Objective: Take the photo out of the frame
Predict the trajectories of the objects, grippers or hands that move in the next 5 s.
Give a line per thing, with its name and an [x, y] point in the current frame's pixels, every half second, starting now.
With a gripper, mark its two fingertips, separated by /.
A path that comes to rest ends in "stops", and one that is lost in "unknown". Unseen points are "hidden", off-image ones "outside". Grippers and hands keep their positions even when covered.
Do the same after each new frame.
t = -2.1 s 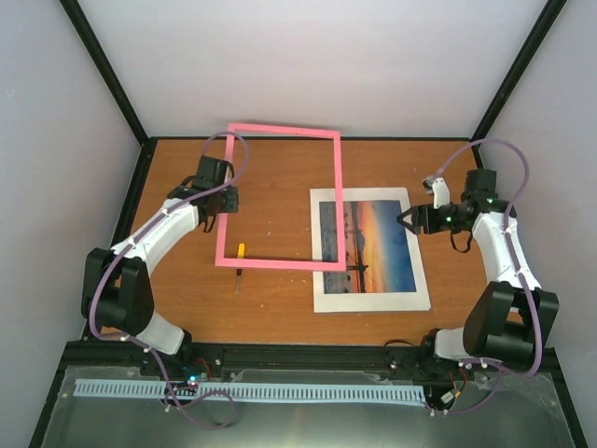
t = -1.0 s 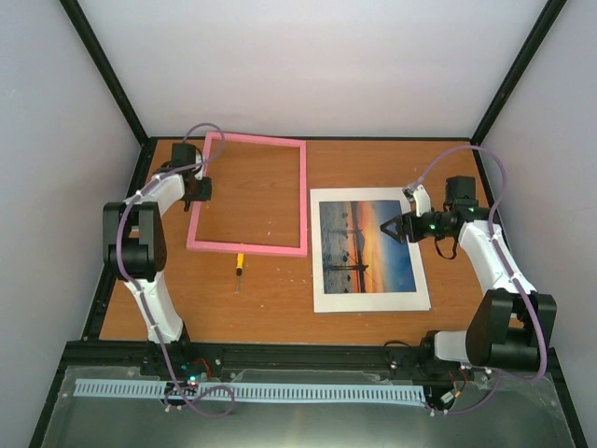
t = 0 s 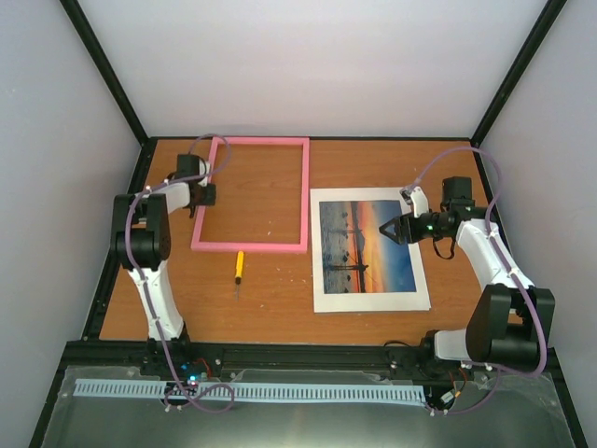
pink picture frame: [253, 194] [252, 209] stops
yellow screwdriver: [239, 273] [236, 297] stops
robot's left gripper: [201, 195]/[208, 196] [186, 198]/[202, 200] [178, 169]/[196, 166] [275, 230]/[291, 234] [295, 254]/[320, 260] [315, 234]/[341, 234] [304, 238]/[330, 236] [311, 239]/[335, 237] [325, 232]/[347, 231] [327, 233]/[348, 232] [321, 235]/[343, 234]
robot's right gripper: [380, 230]/[396, 224] [374, 234]/[388, 228] [380, 235]/[397, 226] [398, 265]/[416, 251] [403, 252]/[423, 243] [404, 251]/[426, 243] stops

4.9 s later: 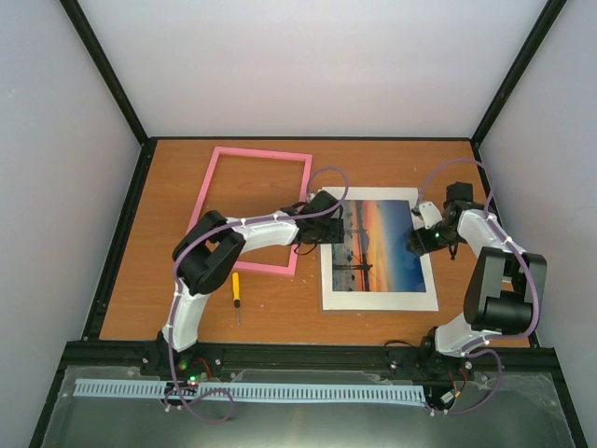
white mat border: [376, 248] [378, 248] [401, 249] [414, 251] [420, 252] stops
robot's left gripper: [322, 235]/[343, 234] [326, 235]/[347, 234] [350, 231]/[369, 231] [364, 240]/[382, 244] [333, 241]/[352, 248] [307, 277]/[320, 288] [317, 298]/[331, 306] [319, 300]/[333, 304] [320, 303]/[332, 304] [322, 307]/[333, 307] [324, 301]/[335, 299]
robot's right gripper: [408, 249]/[429, 242] [407, 250]/[428, 243] [416, 245]/[438, 236] [412, 247]/[434, 239] [399, 250]/[416, 244] [392, 255]/[408, 248] stops

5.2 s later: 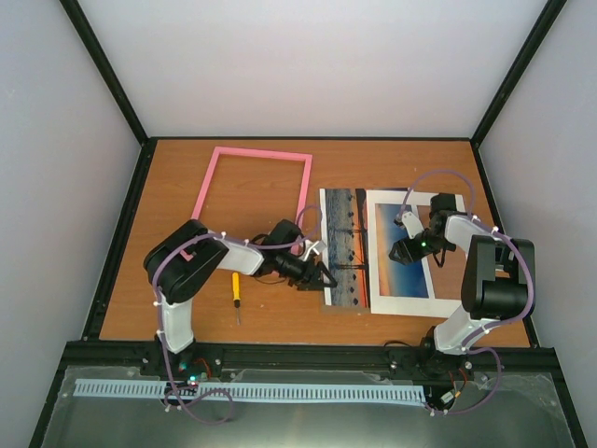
sunset photo: [375, 246] [375, 246] [371, 245] [360, 240] [349, 236] [319, 213] [323, 168] [357, 174] [336, 226] [332, 238] [332, 239]
robot's left gripper: [326, 288]/[336, 285] [334, 262]/[344, 258] [334, 237]/[343, 234] [337, 236]/[338, 236] [324, 223]/[324, 223] [283, 210]/[283, 209] [293, 153]/[294, 153] [315, 165]/[315, 165] [302, 222]/[302, 222] [292, 227]/[298, 225] [277, 213]/[287, 211]
robot's right gripper: [391, 258]/[405, 251] [391, 258]/[405, 251] [391, 258]/[405, 251] [394, 256]/[410, 249] [395, 222]/[415, 217] [391, 229]/[409, 225] [409, 208]/[429, 207] [438, 176]/[456, 175] [399, 210]/[410, 209] [392, 216]/[404, 215] [386, 218]/[398, 216]

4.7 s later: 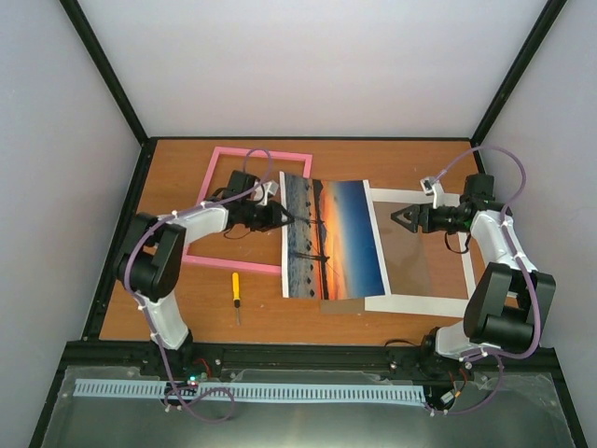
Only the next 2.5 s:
robot's left gripper: [286, 223]/[294, 220] [264, 204]/[276, 204] [209, 168]/[243, 169] [189, 193]/[226, 189] stops
robot's right gripper: [392, 216]/[404, 215] [382, 219]/[395, 216] [396, 188]/[416, 181] [398, 189]/[428, 184] [403, 183]/[435, 180] [405, 181]/[437, 180]

